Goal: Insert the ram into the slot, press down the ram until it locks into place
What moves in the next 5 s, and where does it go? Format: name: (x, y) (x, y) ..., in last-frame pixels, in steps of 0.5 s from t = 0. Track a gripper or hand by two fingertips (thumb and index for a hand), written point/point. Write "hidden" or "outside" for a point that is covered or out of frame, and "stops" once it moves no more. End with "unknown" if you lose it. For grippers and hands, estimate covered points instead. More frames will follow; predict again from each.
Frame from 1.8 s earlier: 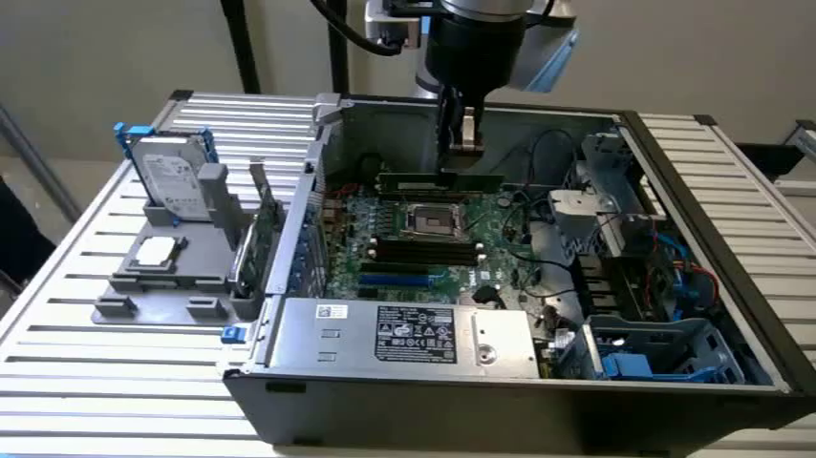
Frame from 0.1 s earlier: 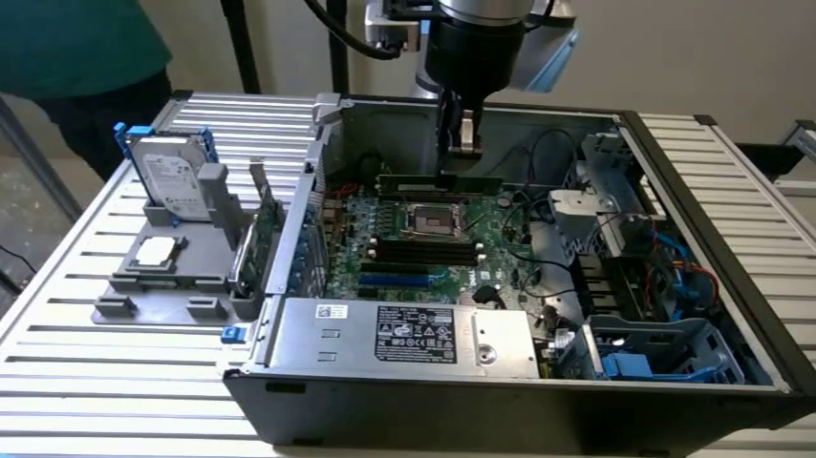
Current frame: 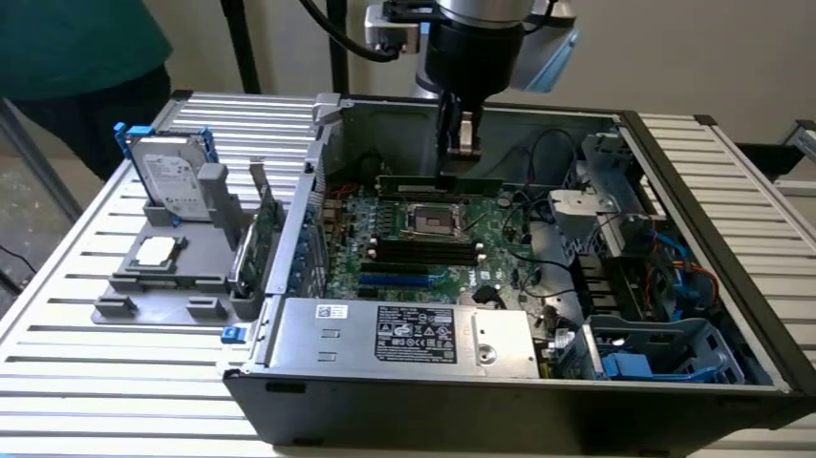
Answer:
green RAM stick: (440, 186) (439, 190) (438, 194) (437, 198) (436, 202) (435, 208) (435, 213) (435, 218) (434, 224) (433, 230) (432, 235)
black robot gripper: (446, 188)/(446, 182) (444, 193)/(444, 186) (443, 197)/(443, 191) (442, 201)/(442, 195) (441, 205)/(441, 198) (441, 210)/(441, 204) (441, 215)/(441, 209) (440, 220)/(440, 214) (439, 226)/(439, 220) (437, 232)/(437, 226) (435, 237)/(435, 231)

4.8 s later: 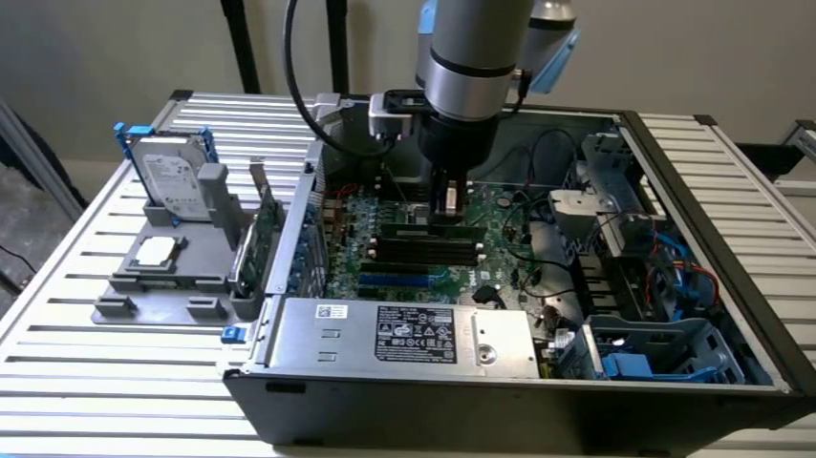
green RAM stick: (432, 233) (431, 238) (429, 241) (428, 243) (428, 245) stops
black robot gripper: (436, 235)/(436, 229) (434, 240)/(434, 234) (433, 244)/(433, 237) (433, 245)/(433, 239) (432, 247)/(432, 241) stops

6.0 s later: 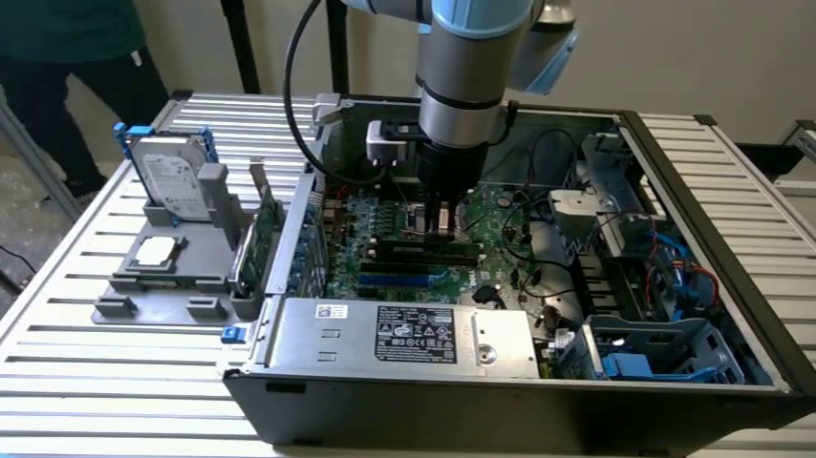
human hand: outside outside outside outside (31, 156)/(19, 167) outside outside (68, 80)/(82, 93) outside outside outside

